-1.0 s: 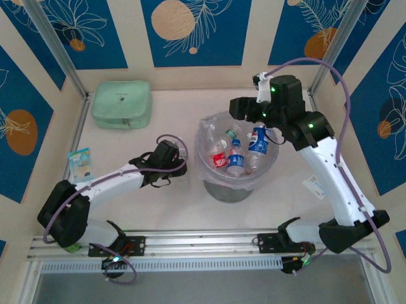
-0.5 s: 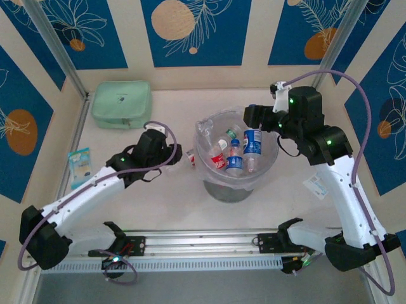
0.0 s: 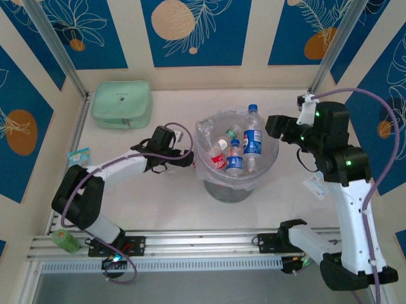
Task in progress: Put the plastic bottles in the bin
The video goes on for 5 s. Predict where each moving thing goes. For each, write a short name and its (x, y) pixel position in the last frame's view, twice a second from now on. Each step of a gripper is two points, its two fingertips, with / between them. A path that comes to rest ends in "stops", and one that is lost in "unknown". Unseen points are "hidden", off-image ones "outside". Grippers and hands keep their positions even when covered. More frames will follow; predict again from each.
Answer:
clear bottle with white cap and red-white label: (188, 162) (186, 157) (172, 131) (203, 117) (234, 125) (231, 147) (230, 146) (232, 147) (234, 146) (232, 146) (229, 145)
robot's left gripper: (171, 149)/(191, 154) (178, 156)/(191, 161) (162, 140)/(173, 143) (181, 101)/(191, 105) (218, 124)/(232, 126) (209, 122)/(227, 125) (189, 107)/(200, 107) (205, 109)/(213, 109) (205, 108)/(217, 107) (192, 102)/(210, 102) (169, 119)/(187, 117)
robot's right gripper: (273, 119)/(291, 123) (273, 122)/(290, 127) (269, 118)/(285, 123) (260, 105)/(272, 110) (251, 101)/(264, 105) (239, 111)/(254, 113) (229, 128)/(239, 128) (232, 143)/(243, 141) (252, 131)/(268, 131) (267, 130)/(281, 135) (257, 137)/(278, 143)

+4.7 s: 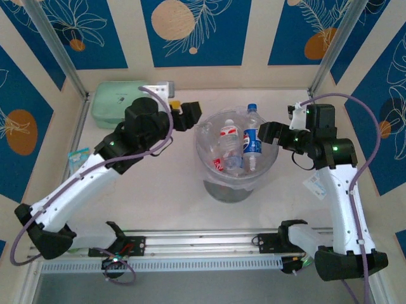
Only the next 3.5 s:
clear bottle with white cap and red-white label: (231, 146) (227, 144) (205, 140) (185, 137) stops
large Pepsi bottle with blue cap: (252, 139) (248, 138) (222, 131) (200, 125) stops
grey bin with clear liner: (235, 153) (232, 153) (208, 149) (188, 145) stops
small bottle with blue cap and blue label: (233, 160) (230, 159) (209, 154) (192, 150) stops
cola bottle with red label: (217, 160) (213, 159) (194, 156) (177, 153) stops
robot's left gripper: (177, 100)/(195, 100) (152, 124)/(172, 119) (102, 143)/(126, 133) (101, 158)/(124, 150) (105, 153)/(128, 148) (110, 145)/(132, 142) (115, 143)/(137, 141) (115, 141)/(137, 140)
robot's right gripper: (264, 130)/(284, 137) (252, 137)/(272, 143) (217, 123)/(234, 129) (237, 108)/(258, 114) (270, 145)/(292, 150) (265, 143)/(286, 147) (263, 140)/(284, 143) (263, 139)/(284, 142)

